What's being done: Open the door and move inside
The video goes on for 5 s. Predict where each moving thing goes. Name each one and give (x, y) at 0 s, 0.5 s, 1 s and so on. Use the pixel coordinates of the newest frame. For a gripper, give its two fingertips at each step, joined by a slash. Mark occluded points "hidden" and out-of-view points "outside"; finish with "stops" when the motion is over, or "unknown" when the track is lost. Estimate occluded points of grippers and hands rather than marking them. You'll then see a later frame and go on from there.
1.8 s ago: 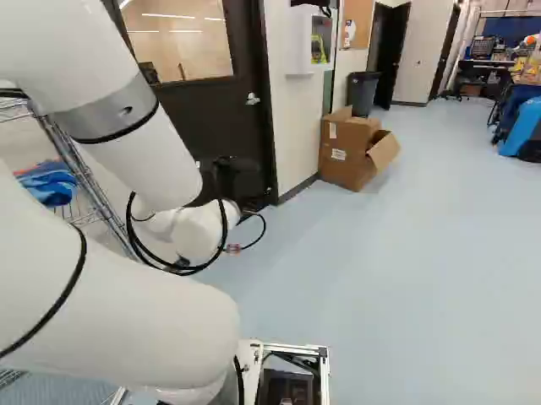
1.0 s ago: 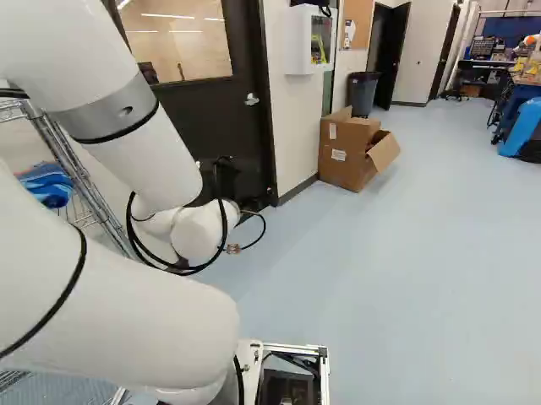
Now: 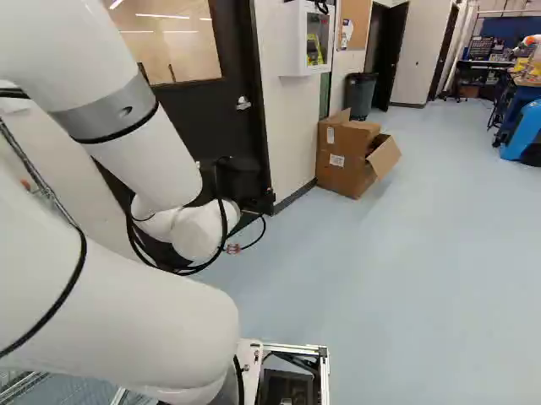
dark door with window and silver lever handle: (178, 117) (173, 120) (176, 121) (186, 123) (197, 124) (198, 128) (187, 132) (178, 134) stops
black two-finger gripper: (232, 189)/(270, 190) (232, 189)/(270, 190) (232, 189)/(270, 190) (232, 189)/(270, 190) (232, 189)/(270, 190) (232, 189)/(270, 190) (232, 189)/(270, 189) (233, 188)/(270, 188) (235, 185)/(273, 185) (240, 175)/(276, 176) (244, 162)/(279, 163)

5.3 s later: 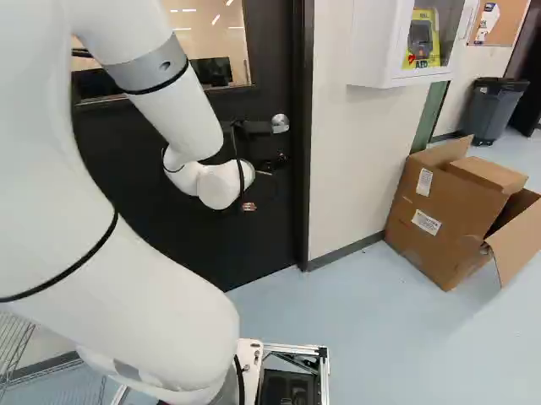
black two-finger gripper: (247, 154)/(281, 154) (249, 141)/(282, 142) (249, 130)/(282, 128) (249, 122)/(279, 116) (246, 116)/(274, 107) (243, 111)/(268, 98) (243, 109)/(268, 96) (243, 110)/(267, 96) (243, 117)/(267, 105) (243, 126)/(267, 115) (243, 134)/(266, 124)

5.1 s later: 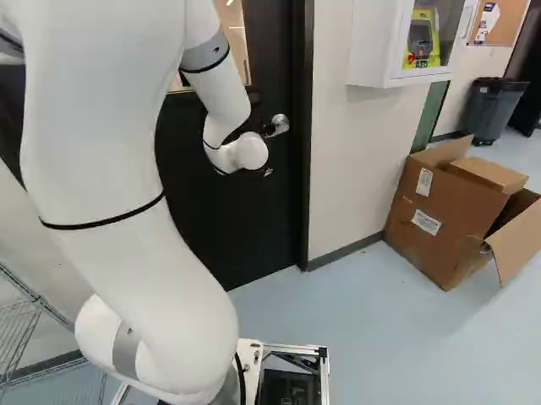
black two-finger gripper: (243, 136)/(265, 126) (245, 143)/(266, 135) (247, 153)/(266, 145) (248, 160)/(267, 154) (246, 164)/(266, 157) (244, 158)/(265, 151) (243, 150)/(265, 142) (241, 142)/(264, 133) (240, 134)/(264, 125) (239, 126)/(265, 116) (243, 124)/(267, 113)

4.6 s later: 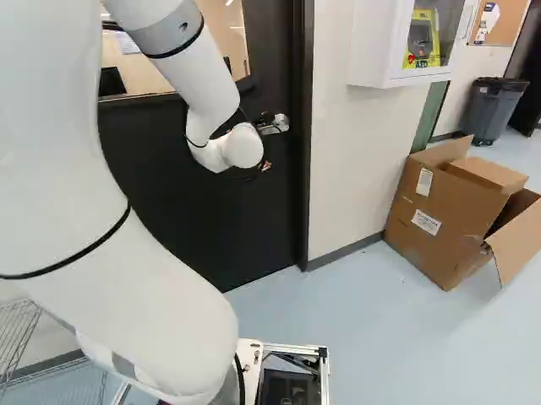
black two-finger gripper: (239, 125)/(265, 114) (243, 124)/(268, 113) (247, 123)/(270, 113) (249, 124)/(271, 114) (250, 130)/(272, 121) (252, 138)/(273, 129) (254, 146)/(274, 138) (256, 154)/(275, 148) (257, 160)/(276, 153) (258, 158)/(276, 152) (258, 154)/(276, 149)

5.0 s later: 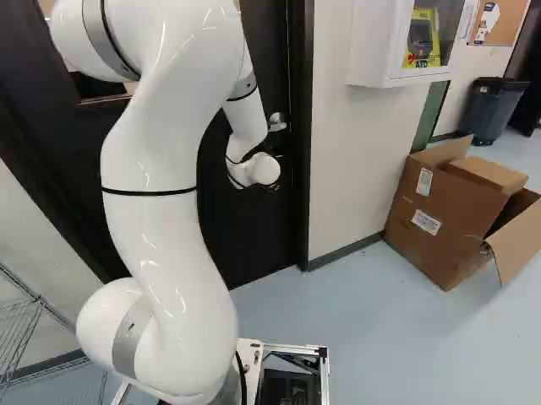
dark door with window and silver lever handle: (174, 134) (173, 133) (172, 132) (170, 132) (169, 131) (166, 129) (163, 128) stops

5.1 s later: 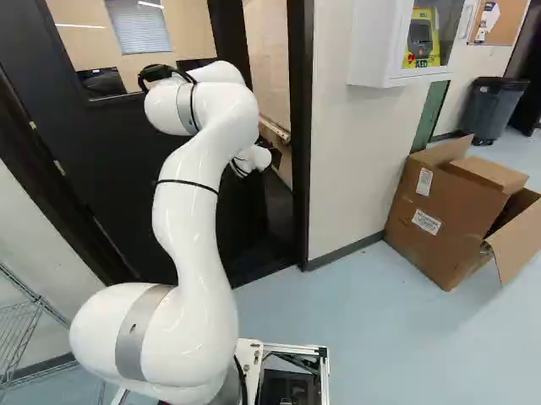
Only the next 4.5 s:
black two-finger gripper: (254, 148)/(272, 144) (254, 148)/(273, 144) (253, 148)/(273, 145) (252, 148)/(274, 145) (251, 148)/(275, 146) (250, 151)/(275, 150) (246, 160)/(274, 159) (241, 168)/(271, 169) (237, 174)/(269, 174) (233, 179)/(268, 180)

